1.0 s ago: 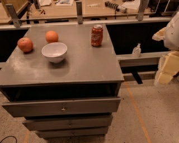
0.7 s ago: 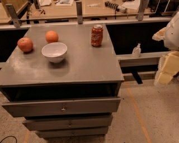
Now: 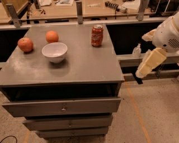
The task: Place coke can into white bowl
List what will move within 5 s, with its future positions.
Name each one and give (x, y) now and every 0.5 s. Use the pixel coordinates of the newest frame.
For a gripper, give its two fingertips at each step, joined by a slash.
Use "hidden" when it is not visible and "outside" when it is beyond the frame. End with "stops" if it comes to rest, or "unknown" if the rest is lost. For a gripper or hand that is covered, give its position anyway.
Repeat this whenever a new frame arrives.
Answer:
red coke can: (97, 36) (97, 36) (97, 36) (97, 36) (97, 36) (97, 36) (97, 36) (95, 35) (93, 34) (83, 30) (83, 32)
robot gripper: (138, 75)/(143, 38) (121, 61)/(129, 32) (112, 54)/(121, 30) (106, 53)/(117, 32) (99, 50)/(112, 31) (96, 47)/(109, 29) (93, 42)/(106, 27) (91, 39)/(99, 28) (88, 36)/(93, 28) (79, 33)/(83, 24) (79, 35)/(83, 26)

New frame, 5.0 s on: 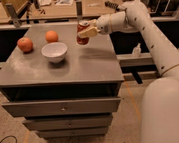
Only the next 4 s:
red coke can: (83, 32) (74, 31) (64, 31) (58, 33) (51, 36) (55, 42) (55, 45) (54, 48) (54, 48)
robot gripper: (79, 35)/(83, 26) (69, 32)/(73, 23) (59, 31)/(64, 23) (52, 34)/(57, 25) (45, 36)/(51, 28) (48, 43)/(54, 34) (50, 46)/(58, 33) (54, 46)/(67, 28) (63, 40)/(80, 21)

